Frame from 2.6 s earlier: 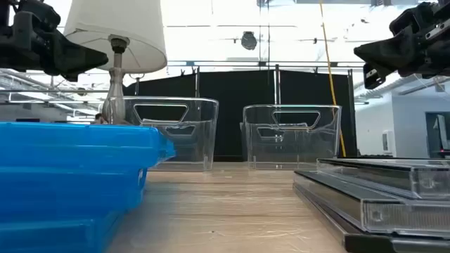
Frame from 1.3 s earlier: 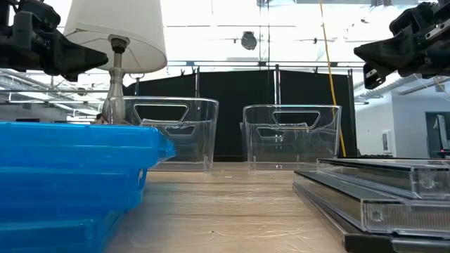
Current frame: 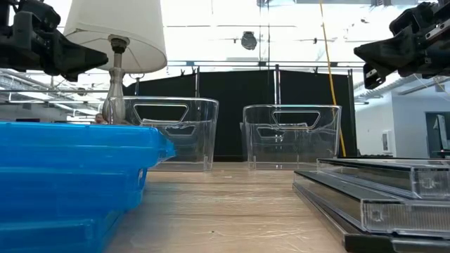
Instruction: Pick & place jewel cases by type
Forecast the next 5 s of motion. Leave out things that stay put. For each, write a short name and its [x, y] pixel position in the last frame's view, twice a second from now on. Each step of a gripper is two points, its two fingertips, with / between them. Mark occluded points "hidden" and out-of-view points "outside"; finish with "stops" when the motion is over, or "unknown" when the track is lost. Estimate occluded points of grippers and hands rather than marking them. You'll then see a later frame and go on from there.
left gripper: [108, 60]/[105, 56] [107, 58]/[105, 52] [113, 18]/[110, 13] outside outside [283, 14]/[279, 21] [290, 5]/[286, 11] [296, 7]/[291, 14] [306, 27]/[301, 34] [327, 79]/[323, 84] [329, 108]/[324, 112]

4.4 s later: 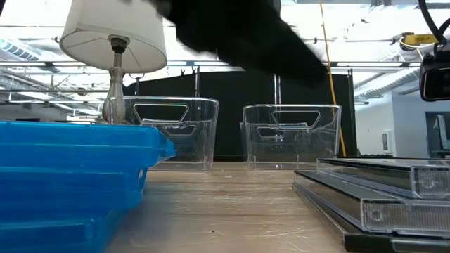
clear jewel case with black tray: [402, 174] [402, 174] [402, 174] [402, 174] [402, 174] [402, 174] [418, 175] [423, 176] stops
left gripper: [327, 73]/[323, 78] [328, 102]/[324, 107] [326, 118]/[322, 121] [325, 128]/[321, 131] [327, 142]/[323, 144] [336, 145]/[331, 148] [341, 158]/[337, 161] [344, 160]/[340, 163] [363, 126]/[357, 131] [391, 70]/[383, 80] [394, 85]/[387, 93]

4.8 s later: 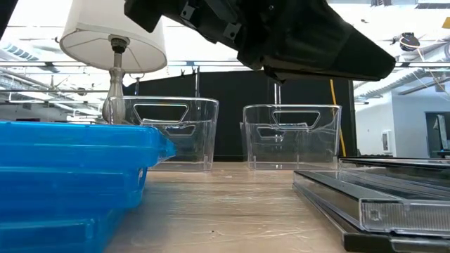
clear jewel case with black tray: [423, 176] [423, 176] [423, 176] [404, 177] [402, 177] [401, 178] [405, 178] [408, 179] [411, 180] [412, 181] [414, 183]
left gripper: [394, 64]/[387, 73] [393, 117]/[387, 124] [390, 137]/[385, 143] [387, 146]/[382, 151] [380, 131]/[374, 136] [373, 120]/[367, 126] [370, 129]/[364, 135] [367, 138]/[361, 144] [368, 146]/[362, 152] [389, 148]/[382, 155] [409, 151]/[402, 158]

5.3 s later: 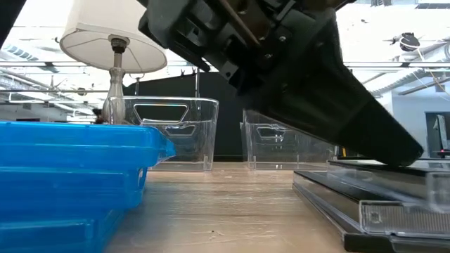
clear jewel case with black tray: [415, 183] [411, 176] [407, 169] [401, 165] [404, 159] [413, 132] [418, 130] [418, 163] [429, 240] stops
clear jewel case with black tray: [390, 199] [389, 200] [387, 200] [374, 194] [382, 185] [376, 181] stops
slim black jewel case: [385, 219] [384, 220] [383, 220] [370, 212] [378, 199] [373, 193] stops
left gripper: [421, 153]/[413, 160] [430, 145]/[422, 152] [438, 137]/[430, 145] [412, 128]/[404, 134] [281, 30]/[272, 36] [215, 28]/[226, 18] [208, 30]/[220, 27] [268, 32]/[260, 46] [287, 75]/[284, 87] [271, 90]/[267, 99] [254, 104]/[250, 111]

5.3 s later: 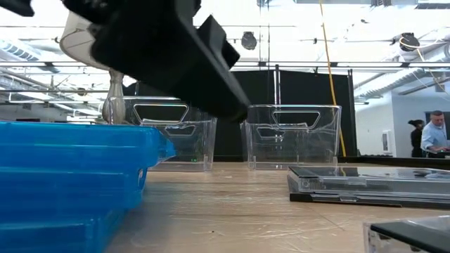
clear jewel case with black tray: [429, 240] [429, 240] [429, 240] [429, 240] [429, 240] [428, 230] [424, 227] [417, 231] [407, 212] [398, 100] hidden
left gripper: [245, 112]/[240, 118] [214, 123]/[218, 122] [211, 138]/[218, 133] [232, 143]/[237, 138] [232, 144]/[238, 139] [229, 144]/[235, 140] [229, 145]/[235, 141] [226, 145]/[232, 141] [227, 145]/[233, 140] [224, 144]/[231, 140] outside

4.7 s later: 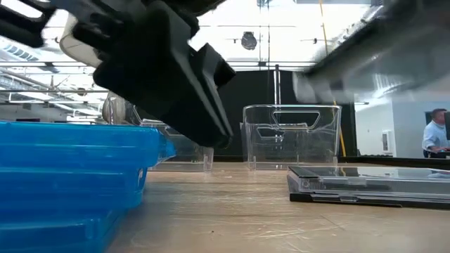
clear jewel case with black tray: [394, 55] hidden hidden hidden hidden [311, 3] [290, 3] [268, 1] [256, 2] [250, 4] [246, 6]

